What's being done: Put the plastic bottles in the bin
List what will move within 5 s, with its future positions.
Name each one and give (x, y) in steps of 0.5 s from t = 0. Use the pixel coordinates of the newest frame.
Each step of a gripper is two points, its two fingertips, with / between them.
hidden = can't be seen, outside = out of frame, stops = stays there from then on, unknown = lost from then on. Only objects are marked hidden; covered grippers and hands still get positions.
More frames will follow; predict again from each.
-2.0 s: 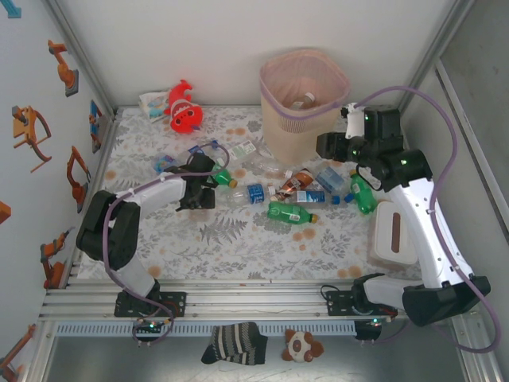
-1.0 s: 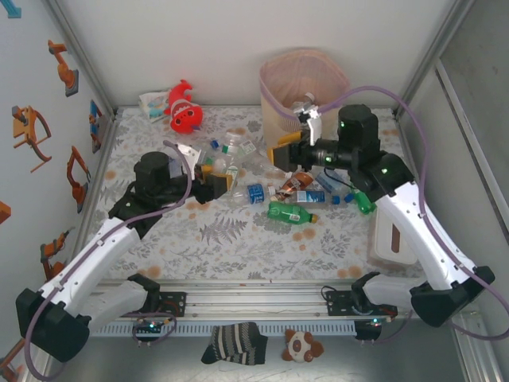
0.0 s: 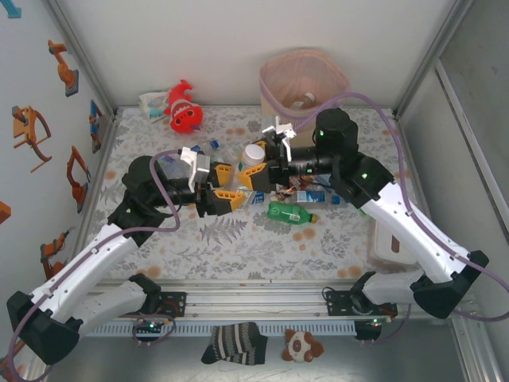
clear bottle with white cap: (244, 177) (244, 178) (256, 155) (268, 132) (309, 78) (305, 89) (301, 100) (298, 102) (295, 103) (292, 103) (291, 102)
robot's left gripper: (243, 179)/(243, 197) (243, 181)/(242, 200) (237, 170)/(241, 196) (220, 163)/(232, 189) (218, 167)/(231, 189) (215, 170)/(228, 194) (203, 176)/(217, 200) (194, 179)/(211, 202) (197, 180)/(214, 202) (195, 176)/(215, 194) (185, 170)/(210, 177)
robot's right gripper: (238, 177)/(239, 162) (238, 193)/(237, 172) (237, 187)/(238, 169) (260, 130)/(270, 118) (299, 72)/(315, 68) (306, 74)/(322, 69) (306, 91)/(320, 86) (304, 98)/(323, 91) (307, 82)/(328, 75) (305, 84)/(324, 79) (311, 86)/(330, 82)

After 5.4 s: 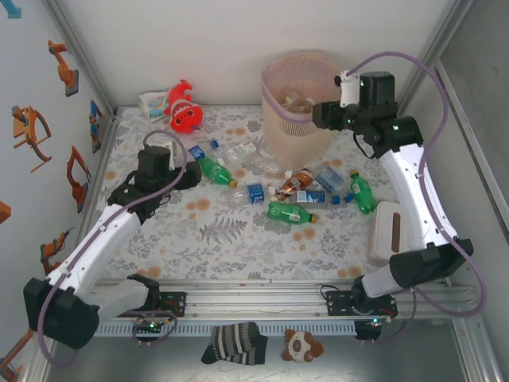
clear bottle with colourful label: hidden (171, 170) (171, 170) (169, 173) (166, 173) (174, 164) (187, 153) (195, 148) (203, 144) (208, 141) (213, 139)
robot's left gripper: (169, 170)/(194, 167) (157, 169)/(179, 160) (152, 169)/(173, 156) (153, 176)/(172, 164) (153, 177)/(170, 167) (153, 158)/(171, 147) (179, 134)/(197, 128) (201, 133)/(218, 130) (200, 132)/(217, 129) (198, 130)/(216, 127) (192, 135)/(214, 131)
robot's right gripper: (315, 110)/(334, 108) (321, 133)/(340, 131) (328, 139)/(347, 138) (330, 143)/(349, 142) (329, 143)/(347, 141) (314, 143)/(330, 142) (263, 153)/(275, 149) (216, 156)/(228, 150) (205, 155)/(216, 148) (199, 155)/(208, 152) (204, 152)/(211, 149)

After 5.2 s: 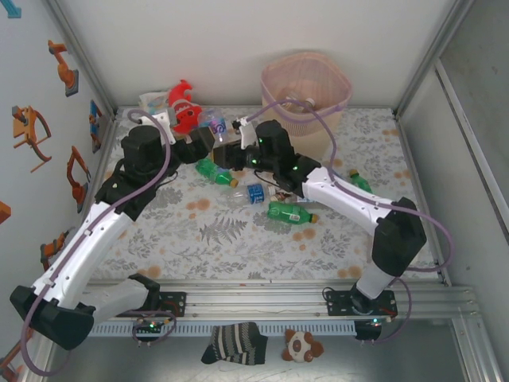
clear bottle with colourful label: (216, 138) (266, 100) (298, 82) (303, 93) hidden hidden hidden (323, 107) stops
robot's left gripper: (186, 135)/(210, 131) (183, 141)/(208, 137) (184, 146)/(208, 142) (185, 151)/(208, 147) (186, 156)/(209, 150) (185, 157)/(209, 151) (187, 159)/(211, 153) (180, 156)/(204, 146) (187, 165)/(206, 152) (193, 173)/(210, 158) (194, 176)/(210, 162)
robot's right gripper: (211, 151)/(219, 149) (256, 116)/(265, 115) (292, 78)/(302, 80) (308, 75)/(315, 82) (313, 88)/(320, 98) (312, 85)/(321, 100) (323, 76)/(332, 93) (348, 80)/(361, 97) (356, 116)/(371, 131) (356, 128)/(370, 142) (350, 139)/(363, 152)

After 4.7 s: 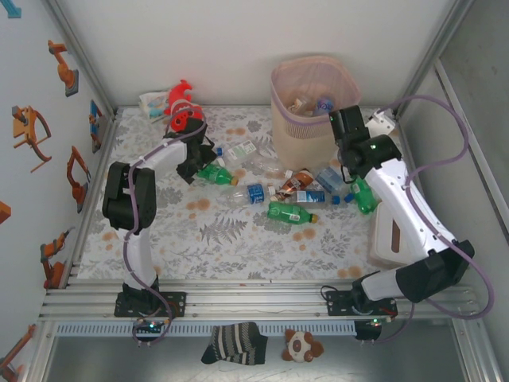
green bottle with yellow cap: (215, 174) (215, 174) (212, 178) (215, 170) (223, 153) (240, 139) (245, 150) (244, 154) (244, 153) (272, 116) (301, 80)
robot's left gripper: (193, 176)/(210, 161) (196, 177)/(210, 163) (197, 179)/(208, 168) (193, 166)/(205, 156) (212, 135)/(222, 131) (244, 113)/(243, 123) (254, 123)/(250, 139) (254, 128)/(251, 145) (250, 124)/(248, 145) (238, 120)/(244, 143) (229, 124)/(238, 145)
robot's right gripper: (353, 136)/(367, 149) (349, 140)/(361, 152) (338, 140)/(350, 150) (306, 139)/(320, 144) (274, 142)/(285, 143) (256, 150)/(265, 146) (245, 158)/(249, 146) (243, 157)/(245, 147) (241, 155)/(245, 146) (260, 131)/(268, 123) (298, 71)/(311, 70)

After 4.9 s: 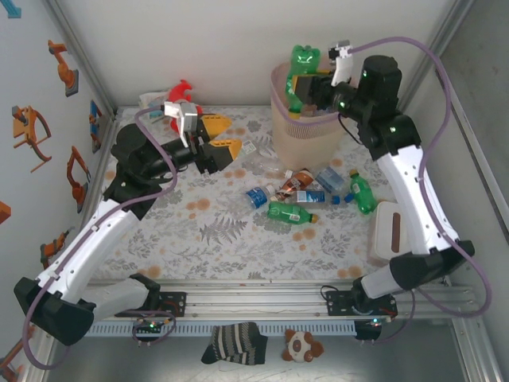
green bottle with yellow cap: (301, 80) (304, 84) (306, 89) (301, 99) (300, 104) (300, 109) stops
robot's left gripper: (230, 122)/(240, 144) (225, 130)/(236, 149) (225, 130)/(237, 147) (222, 131)/(234, 146) (221, 129)/(233, 144) (221, 130)/(233, 145) (222, 132)/(233, 147) (216, 141)/(232, 147) (195, 144)/(215, 145) (197, 148)/(216, 157) (191, 138)/(210, 149)
robot's right gripper: (294, 79)/(306, 76) (305, 68)/(317, 68) (299, 87)/(310, 87) (293, 103)/(305, 103) (293, 97)/(308, 97) (295, 94)/(312, 94) (299, 96)/(309, 96) (305, 102)/(315, 102) (317, 119)/(328, 119) (321, 129)/(333, 128) (326, 133)/(338, 132)

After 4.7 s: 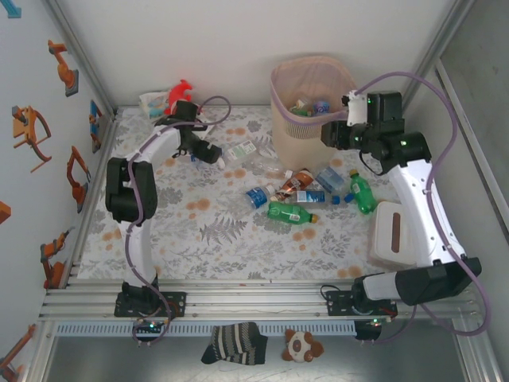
water bottle with blue label and blue cap: (197, 155) (197, 156) (194, 160) (192, 165) (191, 168) (197, 161) (212, 147) (227, 134) (235, 131) (239, 136) (241, 135)
robot's left gripper: (195, 146)/(214, 157) (191, 143)/(210, 153) (190, 163)/(207, 171) (187, 176)/(206, 182) (187, 177)/(202, 183) (189, 177)/(202, 182) (203, 154)/(215, 159) (223, 139)/(230, 148) (235, 144)/(237, 158) (239, 148)/(239, 164) (239, 147)/(238, 167)
robot's right gripper: (323, 132)/(335, 131) (326, 133)/(338, 133) (325, 135)/(337, 135) (323, 135)/(335, 135) (322, 136)/(333, 136) (321, 133)/(332, 134) (313, 126)/(323, 126) (288, 123)/(299, 117) (257, 138)/(264, 121) (236, 135)/(239, 120) (236, 132)/(238, 121)

